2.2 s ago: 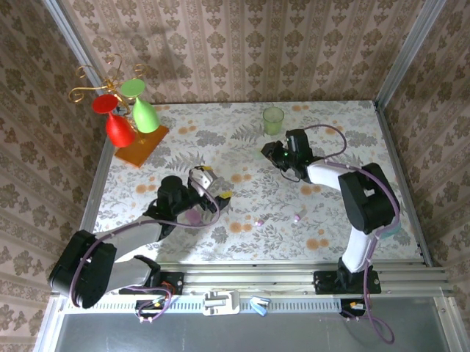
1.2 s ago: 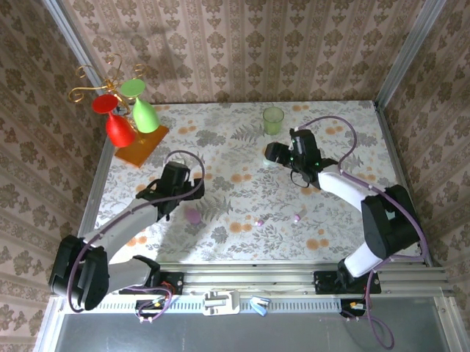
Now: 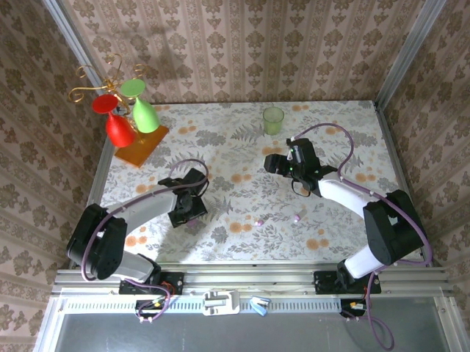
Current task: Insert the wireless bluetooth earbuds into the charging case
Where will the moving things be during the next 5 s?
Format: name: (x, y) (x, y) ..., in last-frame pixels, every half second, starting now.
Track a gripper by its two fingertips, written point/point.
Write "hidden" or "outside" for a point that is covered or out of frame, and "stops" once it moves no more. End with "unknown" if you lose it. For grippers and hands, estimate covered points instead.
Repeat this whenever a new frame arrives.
purple charging case: (193, 218) (194, 216) hidden hidden (242, 183) (248, 180) (251, 150) (246, 149) (240, 148) (236, 146) (232, 148)
robot's left gripper: (181, 220)/(198, 213) (189, 215)/(199, 213) (213, 184)/(221, 188) (237, 176)/(242, 183) (246, 178)/(249, 187) (242, 173)/(249, 191) (231, 147)/(246, 169) (231, 139)/(243, 156) (236, 143)/(243, 156) (237, 144)/(241, 153) (229, 142)/(234, 150)
robot's right gripper: (268, 161)/(285, 164) (271, 158)/(288, 162) (270, 164)/(285, 169) (264, 172)/(275, 178) (249, 176)/(255, 181) (250, 175)/(253, 177) (257, 147)/(256, 150) (247, 144)/(245, 147) (242, 143)/(240, 147) (242, 143)/(241, 146) (244, 145)/(247, 153)

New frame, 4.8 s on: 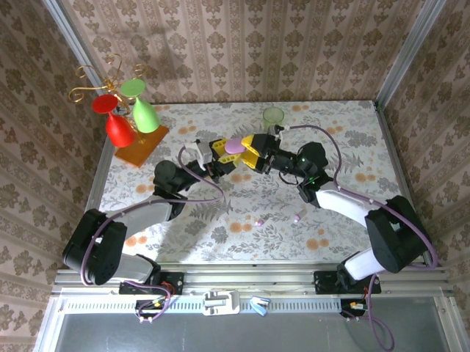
purple charging case: (235, 146) (228, 152) (229, 155) (230, 159) (230, 161) (230, 161) (230, 161) (230, 161) (228, 161) stops
robot's left gripper: (235, 144)/(239, 153) (228, 151)/(231, 159) (229, 157)/(231, 165) (230, 161)/(232, 169) (230, 162)/(232, 170) (230, 162)/(232, 170) (229, 161)/(232, 169) (230, 165)/(232, 173) (228, 164)/(231, 172) stops
robot's right gripper: (242, 141)/(240, 152) (240, 156)/(250, 151) (234, 165)/(246, 155) (234, 159)/(246, 149) (232, 164)/(245, 151) (232, 166)/(245, 153) (231, 162)/(246, 150) (233, 151)/(250, 141) (245, 151)/(262, 142) (284, 177)/(302, 182) (274, 209)/(285, 215)

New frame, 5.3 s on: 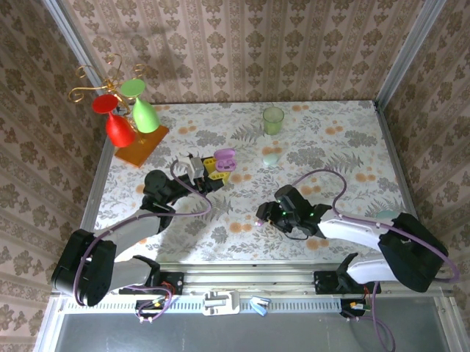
purple earbud: (261, 221) (260, 222) (256, 223) (254, 223) (252, 223) (250, 222) (248, 221) hidden hidden hidden hidden
robot's right gripper: (259, 214)/(269, 220) (255, 215)/(264, 222) (252, 217)/(258, 222) (253, 218)/(257, 221) (252, 220)/(256, 222) (249, 219)/(253, 222) (247, 219)/(251, 221) (255, 221)/(259, 222) (252, 221)/(259, 222) (252, 219)/(260, 220) (249, 216)/(258, 217)

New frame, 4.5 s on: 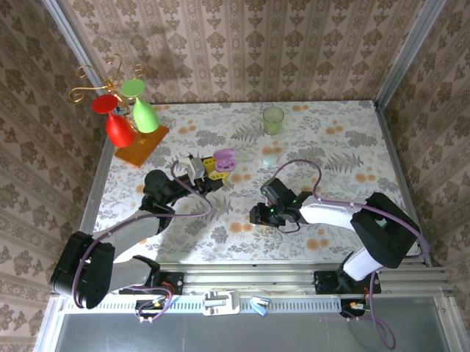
purple earbud: hidden hidden (254, 224) (253, 224) (252, 224) (256, 224) hidden hidden hidden hidden (235, 173)
robot's right gripper: (252, 219)/(260, 220) (249, 216)/(258, 218) (249, 218)/(257, 219) (248, 219)/(254, 220) (249, 220)/(252, 220) (260, 213)/(262, 213) (283, 190)/(286, 190) (284, 187)/(287, 187) (258, 173)/(260, 172) (238, 168)/(239, 167) (237, 167)/(238, 166)

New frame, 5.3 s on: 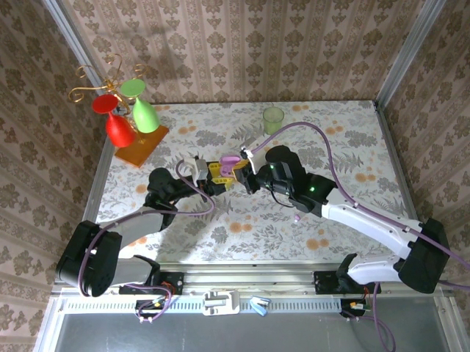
robot's right gripper: (235, 168)/(236, 166) (231, 171)/(241, 162) (266, 168)/(282, 163) (293, 202)/(307, 205) (288, 209)/(300, 212) (291, 215)/(297, 217) (293, 215)/(296, 215) (274, 186)/(276, 187) (239, 165)/(242, 164) (223, 164)/(226, 162) (223, 164)/(226, 163)

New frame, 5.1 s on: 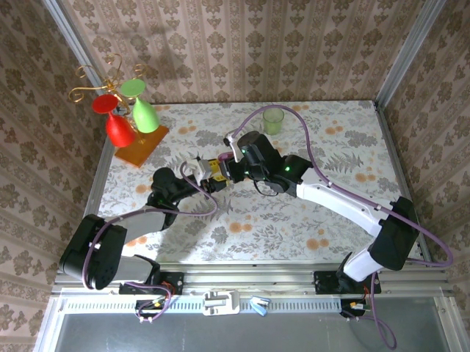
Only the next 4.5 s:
purple charging case: (228, 163) (228, 163) (229, 166) (228, 168) (227, 167) (225, 164) (238, 167) (259, 174) (268, 190) (269, 190)
robot's left gripper: (227, 165)/(231, 173) (227, 165)/(231, 173) (228, 168)/(232, 177) (227, 167)/(231, 176) (226, 165)/(230, 173) (226, 163)/(230, 172) (221, 157)/(231, 177) (223, 180)/(235, 205) (226, 184)/(236, 209) (184, 157)/(207, 172)
robot's right gripper: (222, 165)/(227, 162) (222, 167)/(229, 164) (227, 144)/(235, 141) (229, 156)/(236, 155) (240, 160)/(251, 161) (229, 163)/(232, 166) (237, 162)/(238, 165) (263, 172)/(266, 175) (267, 185)/(275, 190) (284, 164)/(308, 168)

